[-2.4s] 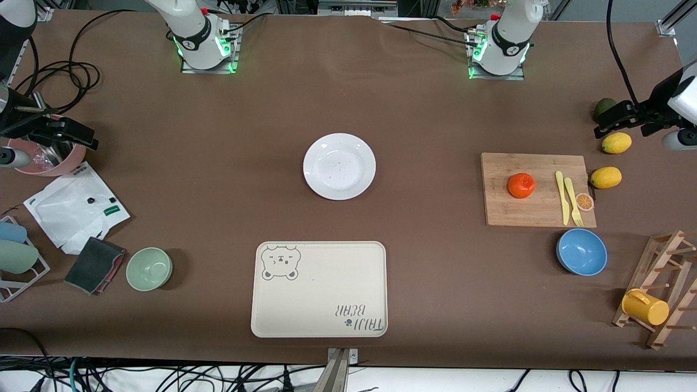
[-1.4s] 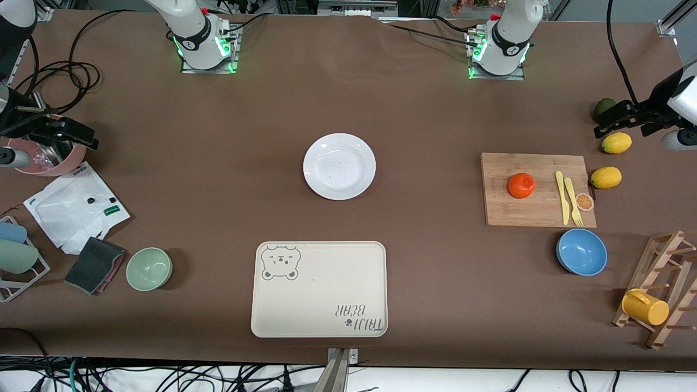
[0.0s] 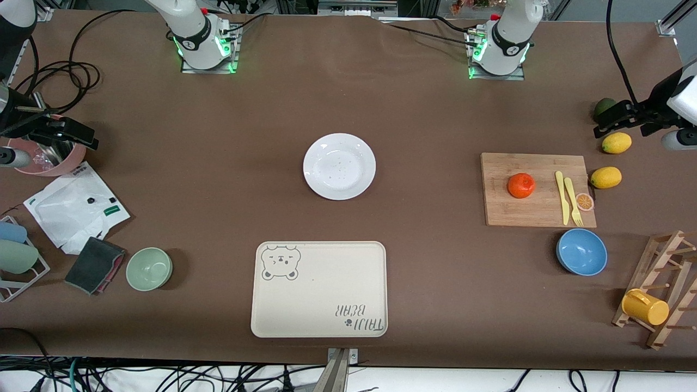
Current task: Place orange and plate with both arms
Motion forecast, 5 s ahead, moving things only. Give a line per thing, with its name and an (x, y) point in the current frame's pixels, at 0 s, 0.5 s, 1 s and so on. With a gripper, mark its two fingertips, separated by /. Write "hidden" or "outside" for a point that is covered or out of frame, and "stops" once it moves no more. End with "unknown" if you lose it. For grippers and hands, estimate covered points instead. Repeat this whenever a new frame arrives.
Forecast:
orange: (522, 185) (522, 185) (522, 185) (522, 185) (522, 185) (519, 186) (517, 188) (508, 190) (452, 186) hidden hidden
robot's left gripper: (597, 134)/(640, 132) (597, 134)/(640, 132) (589, 137)/(630, 135) (545, 179)/(579, 178) (517, 189)/(548, 190) (508, 183)/(537, 185) (507, 185)/(529, 187) (499, 190)/(524, 192) (423, 183)/(448, 178) (346, 165)/(367, 154) (330, 165)/(349, 155)

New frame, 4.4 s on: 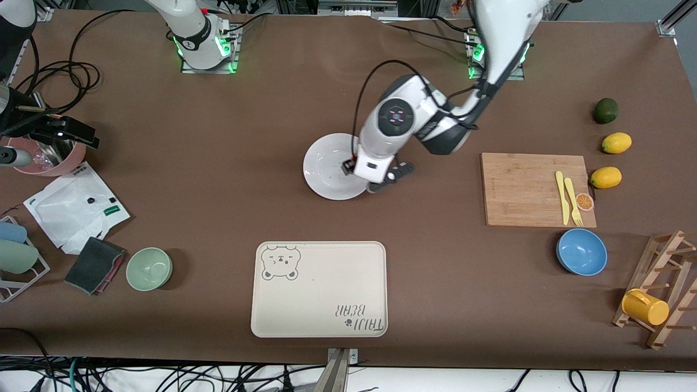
robot's left gripper: (352, 169)/(373, 158) (329, 163)/(348, 153) (341, 178)/(364, 163) (404, 187)/(431, 169) (497, 182)/(532, 175) (577, 150)/(619, 154) (579, 137)/(623, 142) (583, 134)/(627, 139) stops
robot's right gripper: (54, 141)/(95, 144) (54, 140)/(96, 143) (74, 145)/(112, 145) (152, 157)/(179, 154) (210, 158)/(228, 155) (250, 161)/(265, 154) (279, 165)/(295, 159) (298, 169)/(314, 163) (306, 172)/(320, 166) (315, 176)/(318, 174) (316, 180)/(317, 179)

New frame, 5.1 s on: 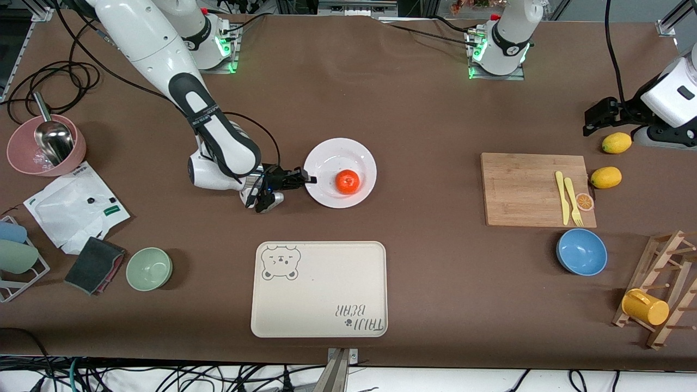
orange: (347, 182) (348, 192) (342, 226) (324, 269) (316, 284) (309, 299) (312, 297) (315, 297) (317, 297) (313, 299) (311, 299)
white plate: (340, 173) (340, 183) (335, 214) (319, 256) (313, 270) (307, 285) (310, 284) (313, 285) (315, 285) (310, 285) (308, 285)
robot's right gripper: (315, 181)/(316, 180) (315, 189)/(316, 189) (308, 217)/(309, 217) (291, 259)/(291, 258) (279, 280)/(279, 280) (280, 282)/(281, 281) (284, 279)/(285, 279) (287, 279)/(288, 279) (283, 280)/(290, 279) (273, 283)/(286, 281) (271, 285)/(284, 283)

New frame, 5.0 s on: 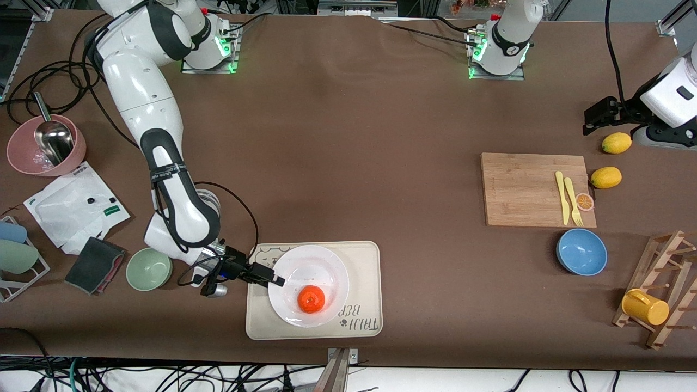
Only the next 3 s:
robot's right gripper: (271, 285)/(284, 283) (268, 288)/(283, 285) (258, 282)/(280, 273) (202, 250)/(229, 240) (170, 215)/(203, 210) (132, 183)/(168, 180) (83, 133)/(122, 133)

